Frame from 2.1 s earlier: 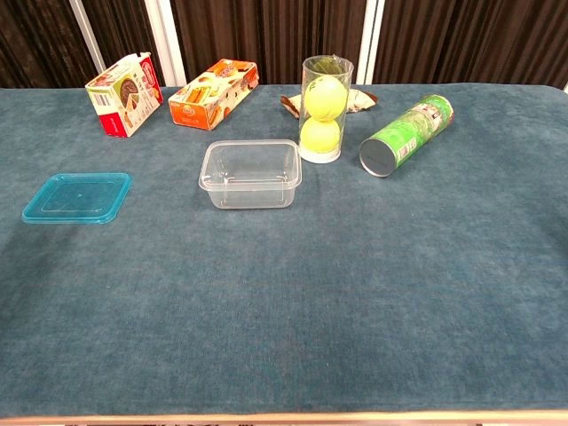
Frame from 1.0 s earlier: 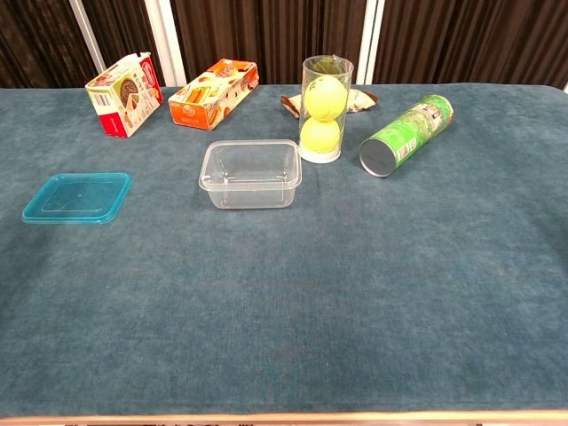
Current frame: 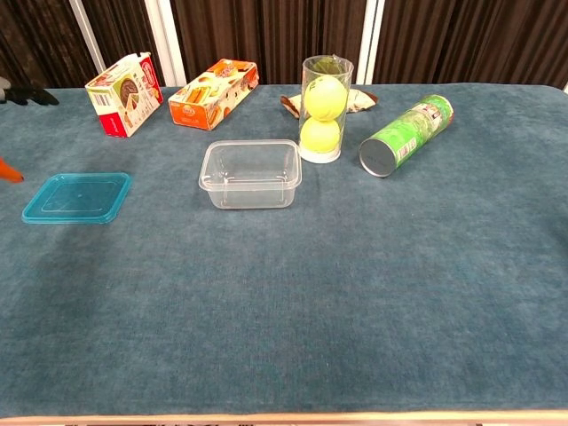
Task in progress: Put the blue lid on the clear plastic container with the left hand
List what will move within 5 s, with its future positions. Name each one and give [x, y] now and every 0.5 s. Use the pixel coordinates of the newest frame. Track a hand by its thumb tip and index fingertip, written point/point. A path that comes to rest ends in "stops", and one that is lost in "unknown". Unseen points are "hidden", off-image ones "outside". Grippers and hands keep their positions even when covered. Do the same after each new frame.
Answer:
blue plastic lid: [78, 197] [78, 197] [78, 197] [78, 197] [78, 197] [78, 197] [78, 197] [78, 197] [78, 196] [75, 189] [75, 175]
left robot hand: [21, 179]/[58, 103] [38, 205]/[79, 133] [47, 218]/[91, 148] [59, 223]/[90, 165] [64, 225]/[96, 167] [64, 227]/[97, 170] [65, 228]/[99, 172] [66, 229]/[99, 172] [66, 228]/[98, 171] [65, 220]/[94, 164] [65, 204]/[93, 148]

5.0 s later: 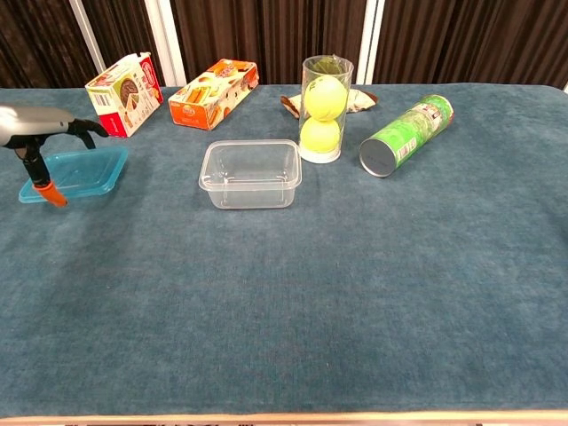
blue plastic lid: [75, 175] [116, 135] [179, 116] [221, 129] [234, 138] [241, 144] [244, 151] [247, 156] [248, 158] stops
left robot hand: [65, 204]/[93, 148] [104, 165]/[132, 111] [169, 143]/[191, 93] [214, 157]/[231, 107] [227, 167]/[243, 116] [234, 174]/[249, 121] [238, 181]/[252, 127] [241, 186]/[255, 132] [243, 189]/[257, 134] stops

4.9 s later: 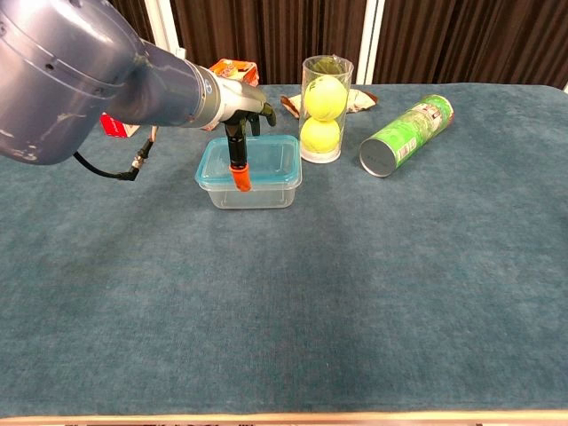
left robot hand: [245, 190]/[257, 136] [246, 189]/[255, 134] [244, 191]/[252, 137] [243, 193]/[251, 138] [240, 193]/[248, 138] [243, 192]/[252, 137] [249, 194]/[257, 138] [249, 196]/[257, 139] [247, 195]/[259, 132] [244, 195]/[262, 128] [244, 151]/[254, 110]

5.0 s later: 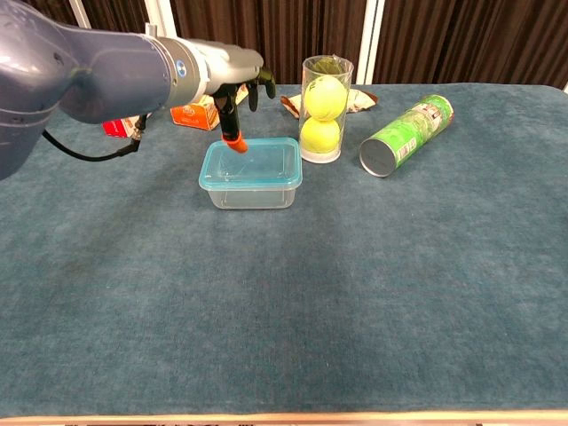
left robot hand: [244, 151]/[254, 110] [257, 128]/[254, 115] [263, 127]/[257, 118] [268, 126]/[263, 120] [282, 130]/[276, 123] [290, 130]/[285, 124] [288, 138]/[284, 132] [292, 138]/[288, 132] [290, 142]/[286, 136] [289, 146]/[287, 141] [289, 150]/[287, 144]

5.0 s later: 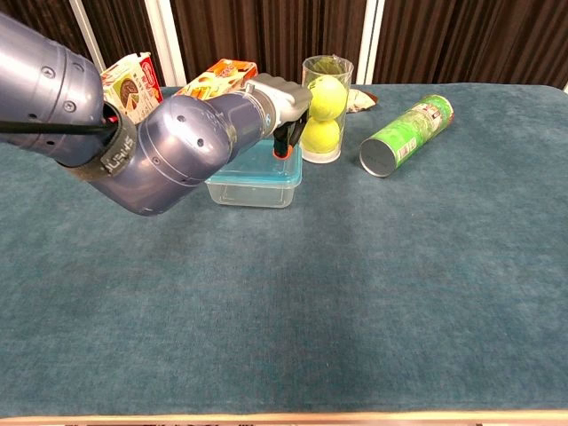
blue plastic lid: [251, 160] [251, 160] [251, 161] [249, 162] [249, 162] [249, 162] [249, 162] [249, 162] [249, 163] [249, 168] [250, 173]
left robot hand: [289, 150]/[287, 144] [289, 152]/[287, 146] [289, 153]/[287, 147] [296, 142]/[295, 136] [282, 122]/[285, 118] [269, 149]/[271, 147] [277, 162]/[280, 160] [283, 172]/[286, 169] [285, 176]/[288, 174] [283, 181]/[286, 178] [282, 185]/[284, 182]

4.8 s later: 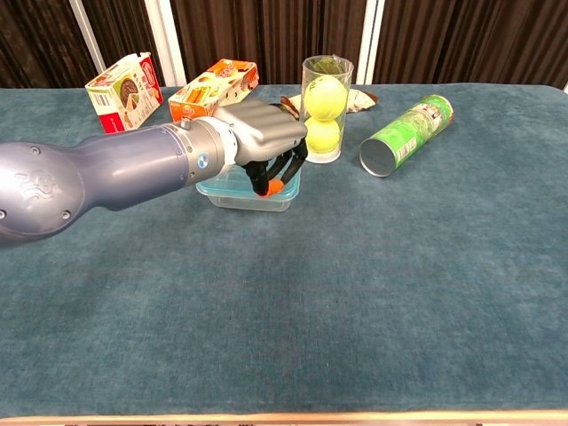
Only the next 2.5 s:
left robot hand: [281, 185]/[284, 181] [282, 186]/[284, 183] [278, 186]/[280, 182] [272, 179]/[274, 176] [226, 121]/[240, 89] outside

